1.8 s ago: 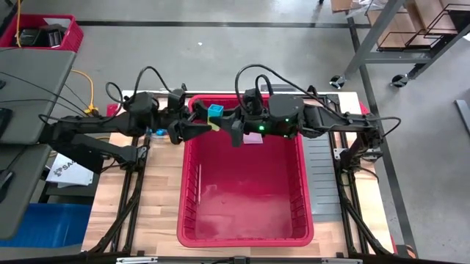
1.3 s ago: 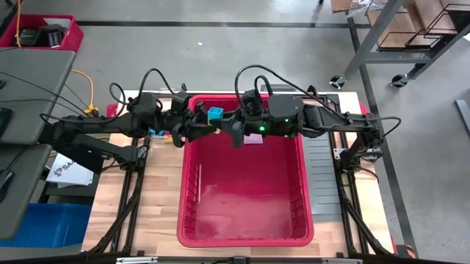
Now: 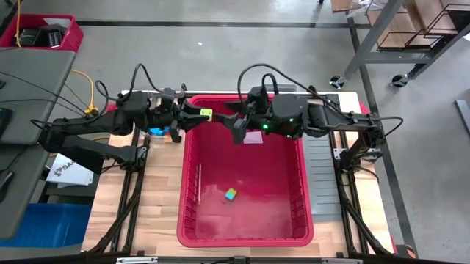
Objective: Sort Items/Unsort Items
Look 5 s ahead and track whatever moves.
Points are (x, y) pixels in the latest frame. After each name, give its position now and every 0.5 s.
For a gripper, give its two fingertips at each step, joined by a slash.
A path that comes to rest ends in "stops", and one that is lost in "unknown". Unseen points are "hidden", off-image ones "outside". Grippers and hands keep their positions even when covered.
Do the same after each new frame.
blue and yellow toy block: (231, 195) (231, 195) (231, 195) hidden hidden hidden hidden hidden (187, 109) (184, 112) (182, 120)
robot's left gripper: (210, 110)/(209, 115) (167, 108)/(172, 109) (142, 110)/(156, 111) (148, 114)/(165, 117) (153, 112)/(169, 118) (154, 113)/(170, 119) (155, 115)/(171, 121) (167, 107)/(179, 115) (142, 88)/(142, 97) (164, 100)/(164, 110) (187, 110)/(185, 123)
robot's right gripper: (215, 115)/(223, 104) (224, 122)/(234, 111) (226, 124)/(235, 114) (237, 149)/(244, 137) (241, 197)/(242, 183) (236, 204)/(229, 191) (235, 204)/(229, 191) (230, 187)/(229, 181) (201, 130)/(203, 124) (182, 117)/(184, 112) (181, 132)/(182, 126)

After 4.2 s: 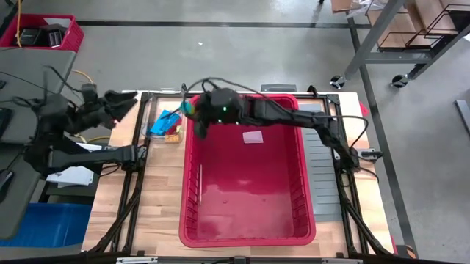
blue and yellow toy block: (187, 109) (182, 114) (182, 122) (172, 117) (161, 111) (154, 117) (153, 131) (154, 133) stops
large red plastic bin: (246, 171) (246, 171) (246, 171) (246, 171) (246, 171) (246, 171) (246, 171) (246, 171) (246, 171) (246, 169) (248, 160)
thin pink pencil: (201, 183) (201, 183) (201, 183) (201, 183) (201, 183) (201, 183) (201, 183) (201, 183) (201, 183) (202, 182) (204, 173)
robot's left gripper: (138, 90)/(138, 98) (177, 104)/(177, 117) (191, 114)/(188, 128) (194, 123)/(193, 128) (186, 117)/(186, 122) (147, 106)/(153, 107) (153, 109)/(166, 110) (170, 108)/(181, 112) (176, 121)/(185, 124) stops
robot's right gripper: (188, 118)/(190, 113) (181, 123)/(183, 118) (181, 135)/(182, 129) (182, 142)/(185, 133) (187, 137)/(189, 126) (203, 120)/(208, 109) (210, 124)/(215, 113) (239, 133)/(244, 123) (247, 148)/(251, 139) (243, 153)/(247, 144) (250, 140)/(250, 139)

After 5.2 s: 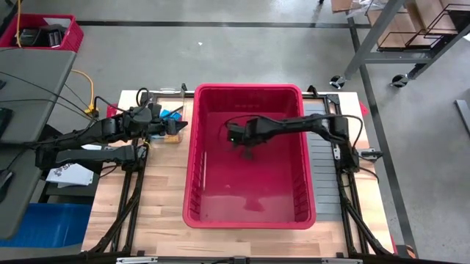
large red plastic bin: (249, 157) (249, 157) (249, 157) (249, 154) (249, 149) (249, 142) stops
pale pink paper note: hidden hidden hidden hidden hidden hidden (231, 128) (230, 135) (229, 143) stops
thin pink pencil: (205, 170) (205, 170) (205, 170) (205, 168) (206, 165) (206, 158) stops
robot's left gripper: (179, 122)/(187, 123) (179, 123)/(188, 125) (180, 125)/(188, 126) (181, 127)/(189, 127) (180, 127)/(189, 126) (181, 127)/(189, 127) (183, 125)/(190, 128) (166, 87)/(161, 93) (173, 112)/(175, 115) (177, 139)/(179, 139) (189, 145)/(189, 145)
robot's right gripper: (248, 139)/(248, 139) (242, 139)/(242, 139) (251, 150)/(256, 142) (247, 142)/(251, 132) (252, 137)/(255, 129) (258, 132)/(258, 132) (243, 133)/(243, 133) (211, 116)/(211, 116) (219, 118)/(219, 118) (231, 140)/(236, 138) (228, 143)/(234, 142)

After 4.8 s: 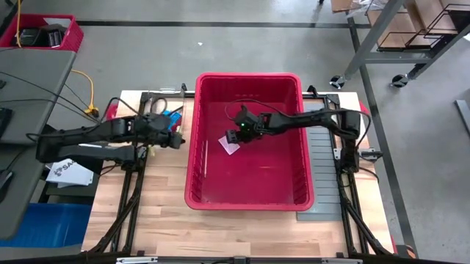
large red plastic bin: (249, 142) (249, 142) (251, 142) (251, 142) (252, 142) (251, 141) (235, 146) (235, 146) (237, 147) stops
thin pink pencil: (206, 158) (206, 158) (206, 158) (206, 158) (209, 157) (222, 153) (235, 161) (239, 161) (238, 164) (231, 141) (212, 116)
robot's left gripper: (184, 141)/(184, 141) (198, 150)/(198, 150) (200, 151)/(200, 151) (202, 154)/(202, 154) (201, 152)/(201, 152) (205, 127)/(205, 127) (199, 123)/(199, 123) (171, 109)/(171, 109) (173, 117)/(173, 117) (175, 120)/(175, 120) (179, 104)/(176, 107)
robot's right gripper: (228, 142)/(234, 141) (225, 147)/(231, 146) (220, 149)/(226, 146) (226, 148)/(232, 144) (221, 149)/(227, 145) (229, 131)/(235, 125) (235, 142)/(240, 135) (234, 159)/(241, 155) (237, 167)/(240, 166) (236, 155)/(236, 155) (210, 115)/(210, 115)

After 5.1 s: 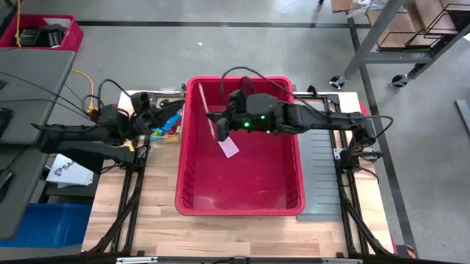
thin pink pencil: (207, 111) (206, 122) (200, 120) (195, 117) hidden hidden hidden hidden hidden hidden hidden
robot's left gripper: (183, 101)/(177, 105) (207, 111)/(202, 117) (215, 117)/(215, 117) (191, 101)/(191, 101) (157, 102)/(157, 102) (165, 105)/(171, 107) (171, 89)/(179, 91) (213, 124)/(219, 126) (222, 142)/(230, 143) (223, 147)/(231, 146) (221, 149)/(228, 147)
robot's right gripper: (207, 114)/(207, 114) (205, 129)/(205, 129) (206, 129)/(206, 129) (208, 124)/(209, 123) (209, 126)/(211, 124) (212, 128)/(214, 126) (234, 122)/(236, 120) (251, 123)/(253, 122) stops

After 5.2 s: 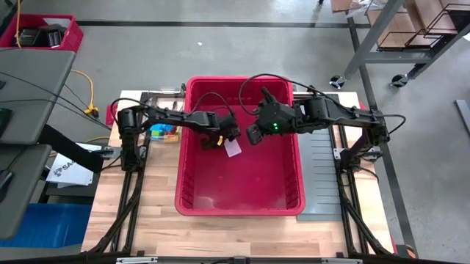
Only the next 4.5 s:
pale pink paper note: (232, 147) (239, 147) (227, 140) (204, 128) (180, 116) (172, 112) (172, 111) (169, 109) stops
robot's left gripper: (224, 145)/(231, 142) (228, 144)/(229, 143) (239, 132)/(239, 132) (201, 93)/(201, 93) (145, 98)/(145, 98) (166, 107)/(166, 107) (160, 99)/(168, 103) (154, 108)/(154, 112) (171, 128)/(171, 128) (176, 138)/(176, 138)
robot's right gripper: (251, 126)/(254, 124) (251, 126)/(254, 124) (251, 125)/(254, 124) (250, 124)/(252, 123) (247, 121)/(249, 120) (247, 125)/(249, 124) (250, 123)/(253, 121) (286, 107)/(287, 106) (286, 119)/(286, 119) (284, 118)/(284, 118)

